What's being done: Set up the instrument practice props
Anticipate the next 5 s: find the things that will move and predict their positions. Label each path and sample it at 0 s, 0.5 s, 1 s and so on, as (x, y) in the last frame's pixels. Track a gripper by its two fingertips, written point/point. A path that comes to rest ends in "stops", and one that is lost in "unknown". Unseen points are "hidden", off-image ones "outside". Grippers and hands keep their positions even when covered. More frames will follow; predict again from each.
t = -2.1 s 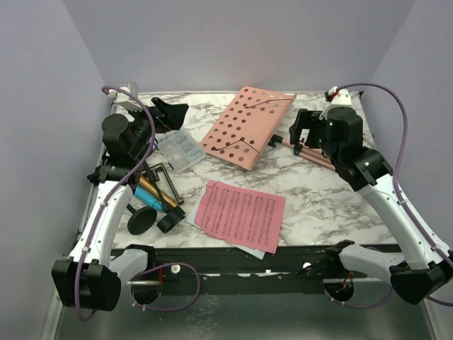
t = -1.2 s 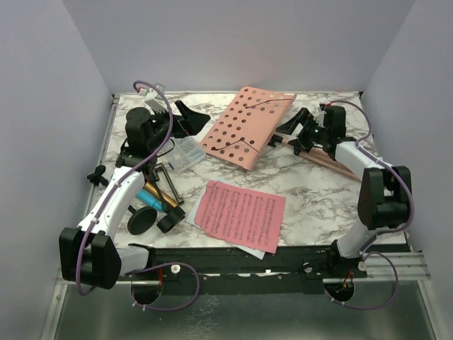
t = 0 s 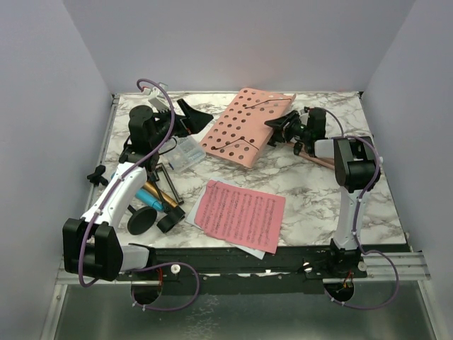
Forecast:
pink music stand: (260, 131) (270, 108) (269, 77) (275, 50) (273, 55) (275, 60) (277, 65) (267, 75) (240, 71) (212, 67) (212, 67)
robot's left gripper: (197, 118)/(212, 116) (187, 113)/(203, 110) (169, 110)/(183, 102) (224, 130)/(234, 123) (274, 137)/(286, 139) (297, 124)/(305, 128) (302, 117)/(304, 118) (278, 125)/(280, 126) (245, 120)/(247, 121) (244, 127)/(246, 127) (244, 127)/(246, 128)
robot's right gripper: (265, 123)/(266, 130) (281, 101)/(281, 108) (288, 71)/(284, 79) (298, 41)/(291, 49) (298, 55)/(289, 61) (301, 55)/(291, 61) (308, 62)/(297, 68) (299, 86)/(291, 89) (298, 104)/(298, 104) (278, 111)/(280, 111) (255, 136)/(266, 133)

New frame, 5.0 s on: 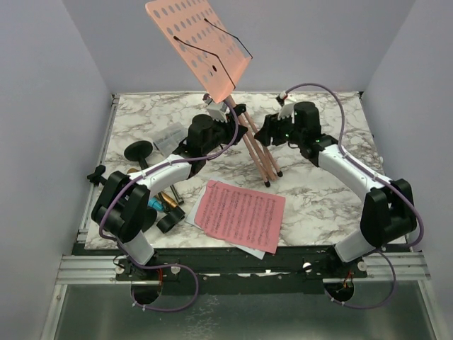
pink music stand: (212, 67) (208, 72) (224, 76) (224, 77) (207, 74) (187, 69) (207, 69) (221, 80) (212, 138) (196, 186) (206, 200)
pink sheet music: (240, 215) (240, 215) (240, 215) (239, 217) (239, 217) (239, 217) (239, 217) (239, 217) (239, 217) (259, 239) (267, 242)
white sheet music: (234, 217) (234, 217) (234, 217) (234, 217) (234, 217) (234, 217) (234, 217) (234, 217) (234, 217) (253, 240) (258, 244)
black microphone stand: (125, 203) (125, 203) (125, 203) (125, 203) (125, 203) (125, 203) (125, 203) (125, 203) (125, 203) (120, 207) (113, 212)
robot's left gripper: (244, 127)/(246, 128) (240, 127)/(243, 128) (245, 133)/(248, 134) (244, 135)/(247, 135) (238, 136)/(242, 136) (236, 125)/(239, 126) (240, 114)/(244, 115) (257, 126)/(257, 126) (269, 139)/(270, 139) (255, 139)/(269, 146) (222, 132)/(246, 136)
robot's right gripper: (255, 136)/(266, 133) (249, 137)/(257, 132) (253, 128)/(262, 123) (248, 131)/(257, 126) (242, 130)/(245, 128) (241, 114)/(243, 112) (247, 101)/(250, 99) (271, 95)/(273, 94) (283, 115)/(285, 114) (274, 120)/(276, 119) (242, 160)/(251, 139)

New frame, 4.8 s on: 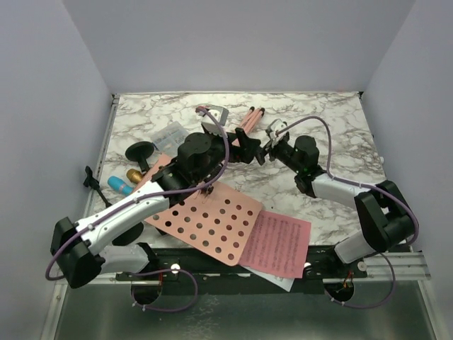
pink music stand: (206, 200) (206, 200) (205, 198) (206, 178) (256, 112) (310, 87) (321, 88) (321, 88) (321, 88) (320, 86) (319, 84)
pink sheet music: (267, 242) (268, 242) (268, 242) (264, 241) (263, 241) (263, 241) (263, 241) (272, 239) (270, 236) (271, 234) (253, 213)
white sheet music: (258, 244) (258, 244) (258, 244) (257, 243) (257, 243) (257, 243) (257, 243) (262, 243) (261, 240) (262, 237) (246, 217)
robot's left gripper: (238, 135)/(260, 141) (215, 134)/(239, 137) (210, 136)/(233, 139) (192, 114)/(214, 118) (168, 99)/(189, 110) (207, 174)/(229, 176) (220, 214)/(241, 213) (237, 203)/(250, 203) (208, 178)/(216, 175) (248, 211)/(263, 211) (235, 194)/(245, 190)
robot's right gripper: (248, 147)/(264, 131) (231, 169)/(234, 147) (219, 158)/(220, 149) (226, 144)/(230, 134) (257, 107)/(265, 99) (289, 99)/(297, 95) (283, 106)/(289, 101) stops

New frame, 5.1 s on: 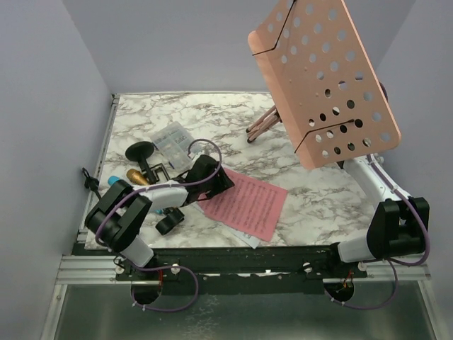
pink music stand: (319, 83) (319, 71) (321, 64) (305, 60) (294, 57) (292, 65) (301, 69) (301, 64) (295, 64) (289, 58) (310, 47)
robot's left gripper: (223, 190)/(234, 185) (230, 168)/(247, 165) (256, 117)/(271, 121) (262, 110)/(272, 114) (260, 110)/(264, 111) (260, 113)/(264, 115) (265, 117)/(268, 119) (263, 117)/(274, 121) (262, 122)/(269, 123) (269, 124)/(272, 125) (271, 114)/(275, 115)
robot's right gripper: (280, 106)/(285, 101) (279, 99)/(283, 95) (279, 95)/(283, 92) (268, 92)/(273, 89) (262, 90)/(268, 87) (256, 92)/(266, 86) (263, 81)/(267, 77) (263, 78)/(268, 75) (262, 75)/(267, 72) (266, 68)/(271, 65) (277, 46)/(283, 43)

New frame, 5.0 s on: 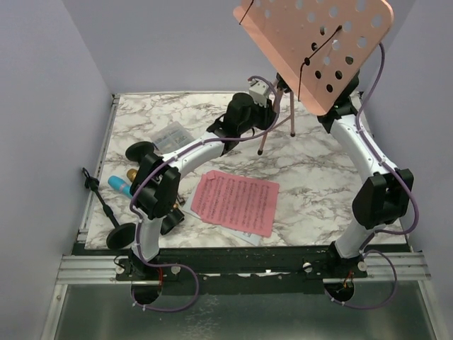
pink music stand: (311, 47) (334, 42) (328, 47) (333, 55) (353, 61) (356, 62) (352, 60) stops
robot's left gripper: (271, 114)/(275, 115) (262, 124)/(265, 125) (279, 139)/(281, 139) (304, 157)/(307, 157) (305, 166)/(308, 165) (303, 165)/(306, 165) (301, 163)/(303, 163) stops
robot's right gripper: (277, 46)/(282, 43) (294, 15)/(300, 11) (298, 17)/(305, 13) (318, 44)/(323, 41) (322, 65)/(326, 60) (320, 77)/(329, 70) (315, 115)/(328, 118) (320, 129)/(325, 137) (322, 129)/(322, 134) (320, 131)/(317, 136) (321, 129)/(319, 139)

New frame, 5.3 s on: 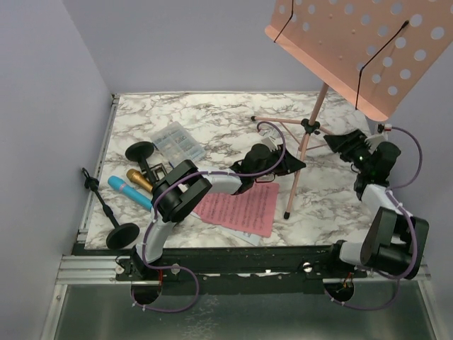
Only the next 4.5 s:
robot's right gripper: (325, 136)/(332, 142) (317, 140)/(327, 137) (315, 133)/(325, 128) (320, 125)/(321, 125) (323, 128)/(334, 128) (313, 139)/(323, 135) (313, 134)/(319, 131) (318, 124)/(319, 124) (318, 125)/(320, 127) (315, 138)/(322, 144)

